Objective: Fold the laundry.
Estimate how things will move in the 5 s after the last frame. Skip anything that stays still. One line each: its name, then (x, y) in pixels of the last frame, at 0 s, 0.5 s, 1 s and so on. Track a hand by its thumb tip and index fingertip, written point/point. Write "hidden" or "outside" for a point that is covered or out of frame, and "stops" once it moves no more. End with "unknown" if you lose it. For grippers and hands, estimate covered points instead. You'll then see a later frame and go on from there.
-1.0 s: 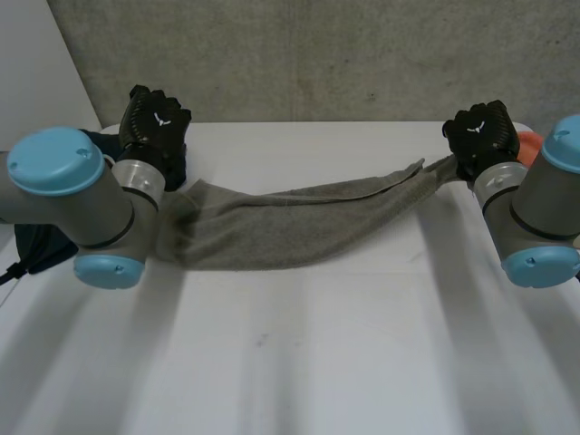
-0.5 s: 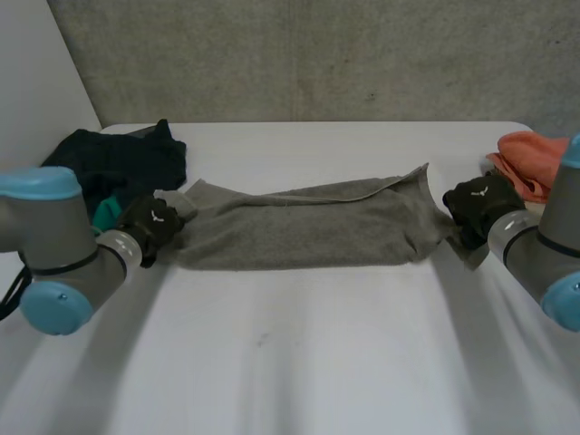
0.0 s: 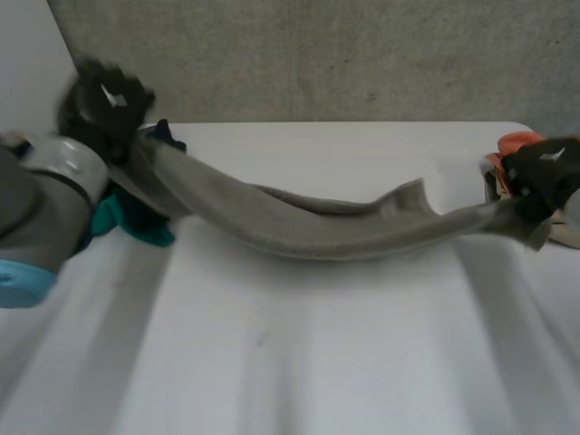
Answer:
gray towel: (313, 216) (318, 231) (323, 247) (327, 256) (330, 256) (333, 255) (323, 235) (322, 145) (338, 102) (332, 200) (337, 265)
left robot hand: (122, 158)/(140, 131) (142, 215)/(163, 183) (162, 271)/(185, 235) (175, 296)/(197, 260) (181, 268)/(199, 241) (186, 256)/(204, 234) (127, 207)/(146, 180) (43, 116)/(59, 82) outside (135, 221)/(153, 196) (125, 284)/(148, 257)
right robot hand: (528, 217)/(514, 195) (515, 231)/(502, 208) (503, 244)/(491, 222) (494, 254)/(483, 232) (496, 253)/(485, 230) (502, 247)/(491, 226) (534, 220)/(527, 196) (578, 177)/(578, 150) outside (523, 228)/(509, 204) (542, 299)/(518, 266)

